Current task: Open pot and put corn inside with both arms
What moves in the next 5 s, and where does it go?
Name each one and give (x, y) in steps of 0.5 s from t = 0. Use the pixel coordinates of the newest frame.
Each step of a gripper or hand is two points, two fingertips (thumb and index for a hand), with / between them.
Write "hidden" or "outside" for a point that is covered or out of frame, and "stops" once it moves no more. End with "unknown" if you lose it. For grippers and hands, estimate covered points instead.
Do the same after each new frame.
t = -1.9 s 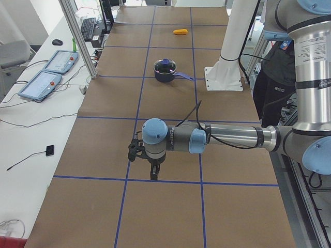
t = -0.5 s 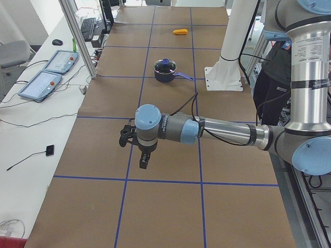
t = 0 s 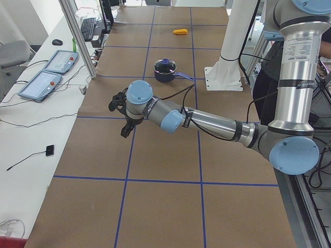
glass lid with blue knob: (165, 66) (165, 66) (165, 66) (165, 66) (165, 66) (165, 66) (165, 66) (165, 65) (164, 67) (161, 83) (158, 99)
human hand on the left: outside outside outside (288, 40)/(284, 42) (291, 41)/(284, 42) (294, 42)/(284, 42) (297, 42)/(285, 42) stops
robot's left gripper: (127, 137)/(137, 122) (131, 113)/(139, 101) (143, 89)/(147, 79) (157, 69)/(159, 60) (161, 63)/(162, 55) (164, 65)/(164, 57) (165, 66)/(166, 59) (165, 66)/(165, 61) (165, 64)/(166, 59) (164, 70)/(167, 65) (154, 94)/(160, 88)

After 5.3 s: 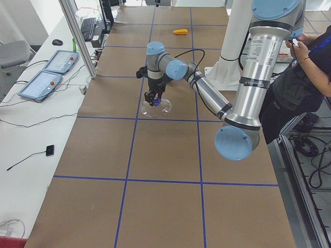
glass lid with blue knob: (156, 107) (156, 130) (156, 149) stops
robot's left gripper: (152, 110)/(160, 104) (152, 139)/(160, 132) (151, 149)/(159, 142) (150, 150)/(158, 144) (146, 150)/(157, 141) (137, 157)/(146, 143) (139, 176)/(144, 157) (148, 184)/(152, 165) (148, 184)/(152, 164) (148, 183)/(152, 164) (147, 181)/(151, 161)
robot's right gripper: (157, 8)/(156, 4) (157, 8)/(156, 4) (157, 9)/(156, 4) (158, 9)/(157, 5) (158, 9)/(156, 5) (158, 10)/(157, 5) (158, 12)/(157, 8) (162, 22)/(162, 18) (173, 28)/(173, 24) (179, 31)/(178, 26) (181, 35)/(180, 30)

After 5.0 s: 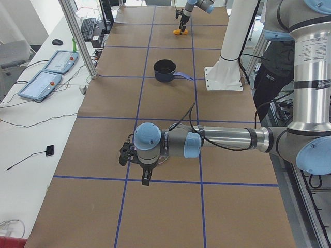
yellow corn cob: (180, 32) (179, 33) (177, 34) (166, 42) (156, 50) (156, 56) (160, 64) (165, 72) stops
robot's left gripper: (147, 181)/(151, 161) (148, 181)/(152, 162) (149, 182)/(152, 162) (149, 183)/(153, 163) (150, 183)/(153, 164) (150, 183)/(154, 164) (150, 183)/(154, 164) (151, 183)/(154, 164) (151, 184)/(154, 165) (151, 188)/(153, 169) (149, 185)/(151, 165)
robot's right gripper: (181, 35)/(180, 30) (181, 36)/(180, 34) (176, 38)/(175, 37) (165, 46)/(165, 44) (155, 53)/(156, 51) (154, 58)/(155, 57) (156, 64)/(158, 61) (153, 60)/(155, 57) (141, 42)/(142, 37) (141, 24)/(140, 18) (152, 9)/(151, 5)

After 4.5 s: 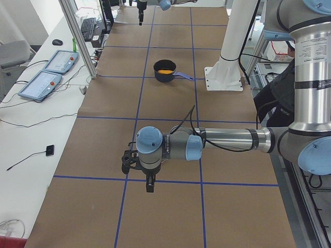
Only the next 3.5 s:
robot's left gripper: (151, 188)/(153, 169) (149, 185)/(152, 166) (148, 182)/(151, 163) stops
robot's right gripper: (141, 25)/(140, 19) (150, 10)/(150, 5) (163, 5)/(163, 0) (166, 5)/(165, 1) stops

